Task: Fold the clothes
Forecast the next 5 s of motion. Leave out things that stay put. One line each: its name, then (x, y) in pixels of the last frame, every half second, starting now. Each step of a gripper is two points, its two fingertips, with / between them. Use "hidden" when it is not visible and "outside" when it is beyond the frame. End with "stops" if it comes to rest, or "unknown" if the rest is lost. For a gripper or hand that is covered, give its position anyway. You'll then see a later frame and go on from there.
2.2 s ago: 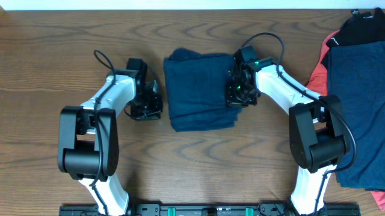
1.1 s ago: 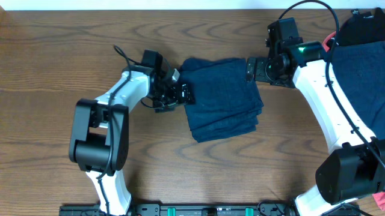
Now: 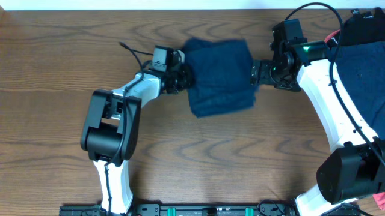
folded navy garment: (219, 77) (147, 46) (115, 42) (102, 39) (101, 36) stops
robot's left gripper: (193, 79)/(193, 79) (129, 63)/(129, 63) (95, 63)/(95, 63) (97, 61)/(97, 60) (97, 59)/(98, 57) (103, 56)/(105, 48) (93, 63)/(99, 42) (85, 79)/(94, 55) (72, 76)/(92, 54) (77, 81)/(100, 63) (77, 82)/(100, 64)
robot's right gripper: (252, 79)/(282, 84) (252, 80)/(282, 86) (252, 80)/(282, 86) (253, 83)/(283, 88) (253, 83)/(283, 88) (252, 83)/(282, 89) (251, 84)/(281, 89) (251, 82)/(281, 87) (247, 70)/(276, 75) stops

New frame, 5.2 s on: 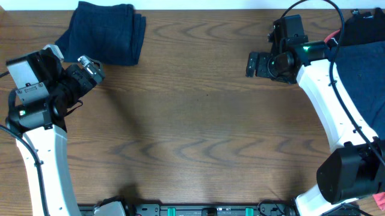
robot's left gripper: (77, 82)/(100, 64) (77, 82)/(100, 64) (77, 81)/(100, 63) (78, 82)/(101, 64) (78, 82)/(101, 64) (78, 82)/(101, 64) (78, 82)/(101, 64) (78, 83)/(101, 65) (100, 80)/(127, 70) (111, 109)/(141, 109) (111, 118)/(141, 119)
robot's right gripper: (248, 69)/(277, 75) (240, 62)/(270, 60) (251, 85)/(281, 79) (269, 118)/(300, 113) (275, 124)/(308, 121) (278, 122)/(312, 118) stops

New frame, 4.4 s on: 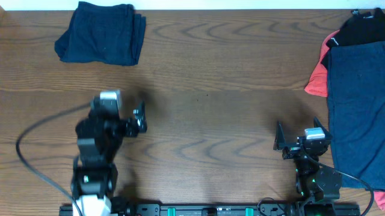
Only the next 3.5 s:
robot's left gripper: (112, 102)/(143, 102) (111, 117)/(141, 118) (109, 121)/(140, 122) (99, 124)/(130, 120) (96, 125)/(126, 119) stops

